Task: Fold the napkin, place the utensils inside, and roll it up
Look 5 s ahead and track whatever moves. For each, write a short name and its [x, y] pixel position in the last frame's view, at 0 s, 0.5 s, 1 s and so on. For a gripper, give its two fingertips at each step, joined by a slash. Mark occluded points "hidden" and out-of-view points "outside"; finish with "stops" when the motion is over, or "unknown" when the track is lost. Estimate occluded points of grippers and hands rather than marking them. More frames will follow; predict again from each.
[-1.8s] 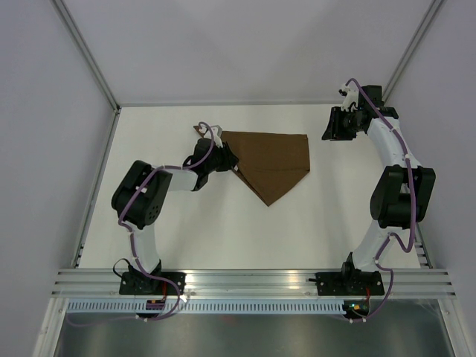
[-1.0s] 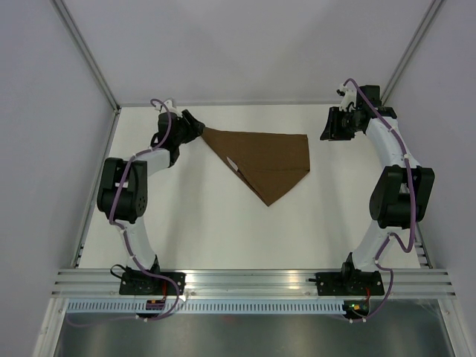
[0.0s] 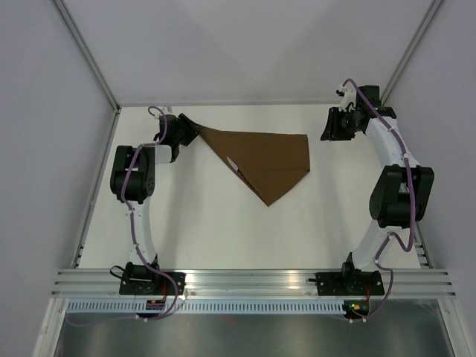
brown cloth napkin: [267, 158] [267, 158] [267, 158] [268, 158] [270, 160] [272, 162] [274, 164] stops
robot's left gripper: [196, 134]/[203, 127] [198, 133]/[201, 130] [202, 131]/[202, 131] [209, 130]/[209, 130] [231, 138]/[231, 138] [248, 152]/[248, 152] [253, 170]/[253, 170] [256, 180]/[256, 180] [257, 181]/[259, 183] [255, 162]/[260, 166] [204, 133]/[214, 130]
robot's right gripper: [321, 138]/[328, 138] [321, 139]/[328, 139] [321, 139]/[328, 139] [320, 139]/[327, 139] [315, 140]/[322, 140] [315, 140]/[322, 140] [309, 141]/[316, 141] [308, 142]/[315, 141] [303, 144]/[310, 143] [295, 147]/[302, 145] [262, 163]/[268, 159]

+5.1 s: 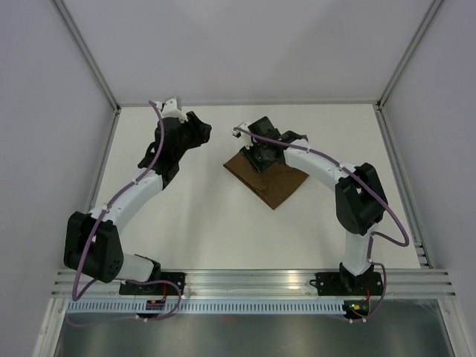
brown cloth napkin: [274, 167] [274, 167] [274, 167] [274, 167] [274, 167] [274, 167] [273, 167] [269, 167] [268, 173] [271, 176] [275, 179]
robot's left gripper: [200, 129]/[210, 126] [194, 126]/[205, 122] [197, 130]/[208, 126] [199, 131]/[210, 128] [200, 131]/[211, 128] [200, 131]/[210, 128] [199, 132]/[210, 129] [196, 141]/[206, 138] [202, 143]/[213, 144] [224, 150]/[233, 160] [253, 189]/[256, 201]
robot's right gripper: [255, 169]/[260, 164] [246, 181]/[251, 175] [249, 186]/[255, 179] [247, 187]/[254, 179] [247, 188]/[253, 180] [250, 187]/[254, 182] [252, 185]/[253, 183] [252, 188]/[253, 186] [256, 196]/[257, 195] [260, 200]/[261, 199] [265, 202]/[265, 202]

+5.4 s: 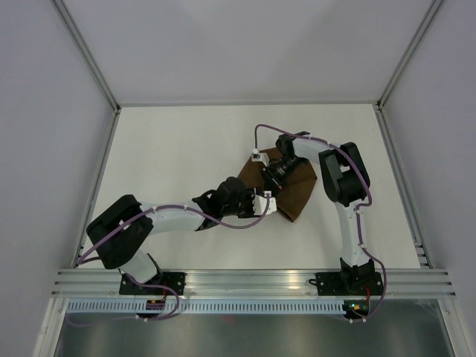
robot's left gripper: [258, 195]/[260, 207] [258, 195]/[258, 207] [261, 193]/[261, 205] [264, 198]/[263, 202] [264, 200]/[264, 200] [264, 200]/[264, 200] [267, 205]/[267, 205] [269, 211]/[269, 211] stops
robot's right gripper: [265, 202]/[265, 202] [265, 202]/[265, 202] [265, 202]/[265, 202] [266, 202]/[266, 201] [267, 200]/[268, 200] [277, 184]/[282, 180] [297, 168]/[303, 164] [314, 164]/[321, 159] [313, 173]/[319, 166] [307, 191]/[311, 180] [293, 220]/[294, 208]

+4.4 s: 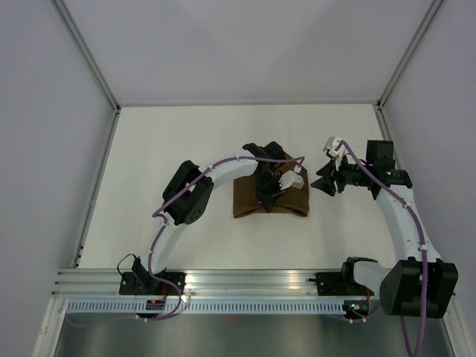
brown cloth napkin: [272, 185] [273, 186] [273, 186] [272, 186] [273, 185] [274, 183] [275, 180] [281, 177] stops
robot's left gripper: [269, 212]/[269, 212] [271, 212]/[271, 212] [271, 212]/[271, 212] [271, 212]/[271, 212] [271, 211]/[272, 212] [272, 207]/[274, 209] [268, 191]/[270, 194] [248, 164]/[251, 167] [266, 164]/[269, 169] [279, 191]/[280, 197] [284, 201]/[283, 208]
robot's right gripper: [310, 184]/[315, 173] [294, 220]/[295, 208] [283, 216]/[284, 201] [280, 215]/[281, 201] [281, 210]/[281, 208] [281, 210]/[281, 208] [282, 207]/[282, 206] [287, 202]/[287, 201] stops

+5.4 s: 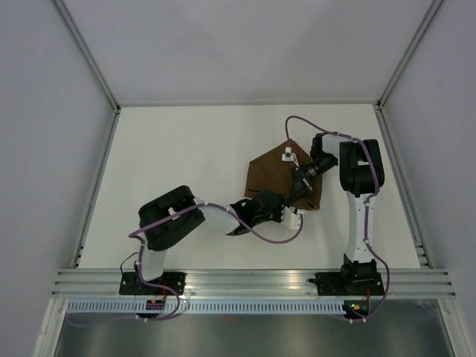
brown cloth napkin: [285, 176] [286, 176] [287, 175] [287, 179] [286, 189] [282, 197] [278, 201] [277, 203] [276, 202] stops
robot's left gripper: [282, 195]/[281, 203] [283, 196]/[282, 204] [284, 199]/[283, 202] [285, 201]/[285, 204] [288, 215]/[288, 218] [282, 222]/[282, 224] [282, 226]/[282, 227] [281, 225]/[281, 226] [280, 224]/[280, 225] [277, 220]/[279, 222] [264, 194]/[273, 202]
robot's right gripper: [289, 202]/[289, 202] [290, 201]/[290, 201] [290, 200]/[290, 200] [291, 197]/[291, 195] [313, 167]/[316, 164] [325, 184]/[330, 175] [298, 221]/[300, 207] [286, 227]/[286, 213] [284, 226]/[284, 220] stops

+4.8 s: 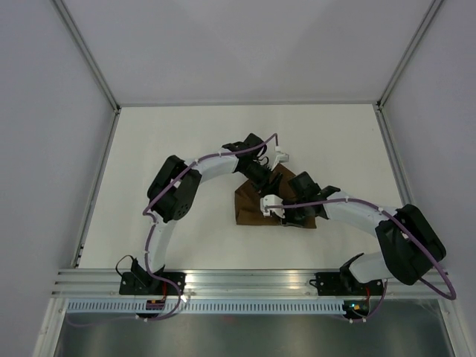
robot's left gripper: [271, 199]/[279, 207] [238, 172]/[251, 178] [233, 166]/[251, 181] [267, 202]/[274, 225] [277, 204]/[279, 225] [276, 211]/[277, 219] [279, 213]/[280, 218] [279, 218]/[280, 221] [279, 221]/[279, 223] [276, 224]/[277, 225] [275, 225]/[276, 226]
robot's right gripper: [283, 224]/[283, 221] [284, 223]/[284, 221] [282, 219]/[282, 218] [282, 218]/[282, 217] [282, 218]/[282, 217] [282, 218]/[282, 217] [284, 217]/[284, 216] [290, 182]/[294, 176] [298, 188]/[302, 179] [287, 229]/[287, 216] [280, 231]/[280, 218]

